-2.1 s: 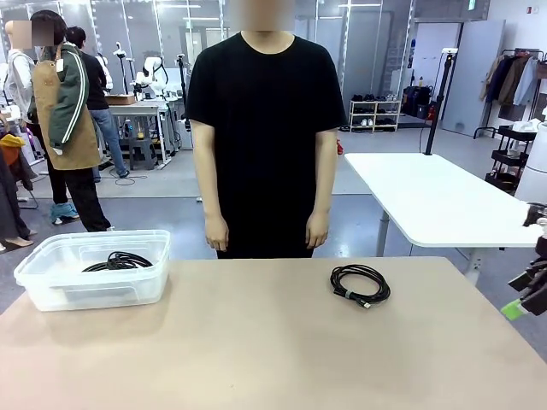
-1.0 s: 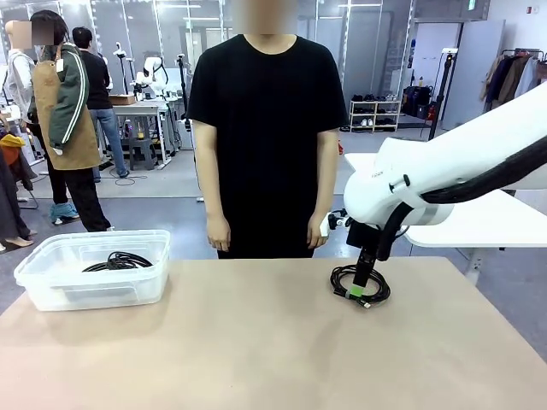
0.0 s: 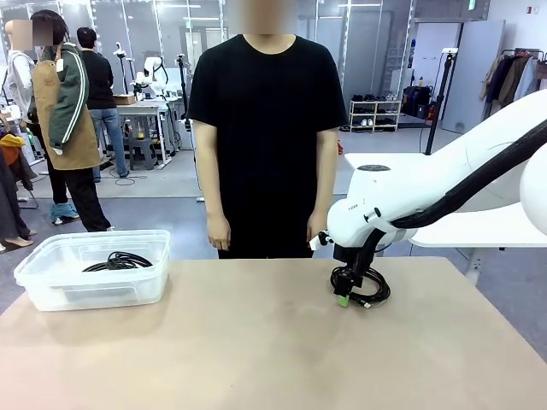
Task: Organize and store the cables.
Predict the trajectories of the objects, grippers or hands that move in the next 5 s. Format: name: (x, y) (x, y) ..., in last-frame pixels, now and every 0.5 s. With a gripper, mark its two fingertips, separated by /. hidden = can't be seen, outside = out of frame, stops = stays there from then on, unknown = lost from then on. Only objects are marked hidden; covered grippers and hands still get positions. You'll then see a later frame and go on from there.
coiled black cable: (360, 285) (357, 283) (354, 281) (350, 278) (317, 307) (290, 333) (289, 348) stops
robot's left gripper: outside outside outside outside outside outside outside (22, 275)/(34, 256) (106, 281)/(112, 261) (196, 311)/(197, 285) (253, 341)/(256, 309)
robot's right gripper: (354, 291)/(344, 302) (352, 295)/(347, 300) (352, 293)/(349, 295) (340, 292)/(338, 294) (295, 333)/(294, 337) (286, 345)/(281, 357) (288, 334)/(277, 356) (332, 313)/(320, 334) (413, 306)/(409, 330) (500, 290)/(507, 317) outside

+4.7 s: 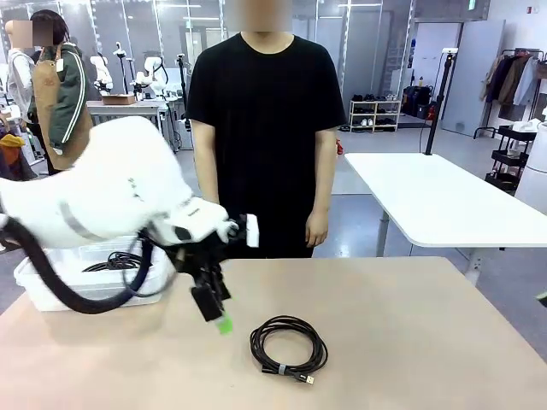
coiled black cable: (289, 348) (289, 348) (289, 348) (288, 348) (285, 350) (282, 347) (273, 317) (245, 261) (179, 226) (119, 214) (116, 235)
robot's left gripper: (225, 326)/(225, 297) (260, 345)/(265, 313) (279, 368)/(283, 335) (283, 385)/(283, 353) (287, 387)/(287, 364) (285, 375)/(285, 369) (281, 335)/(281, 330) (251, 274)/(252, 270) (175, 235)/(177, 232) (110, 229)/(112, 226) (105, 247)/(107, 244)
robot's right gripper: (540, 303)/outside outside outside stops

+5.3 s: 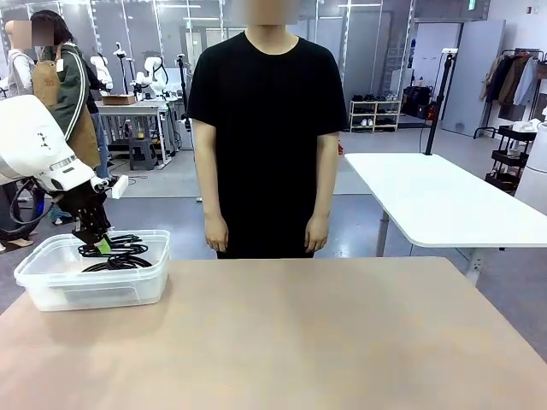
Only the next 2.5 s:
coiled black cable: (114, 247) (117, 259) stops
robot's left gripper: (106, 254)/(111, 243) (108, 250)/(116, 236) (102, 247)/(111, 227) stops

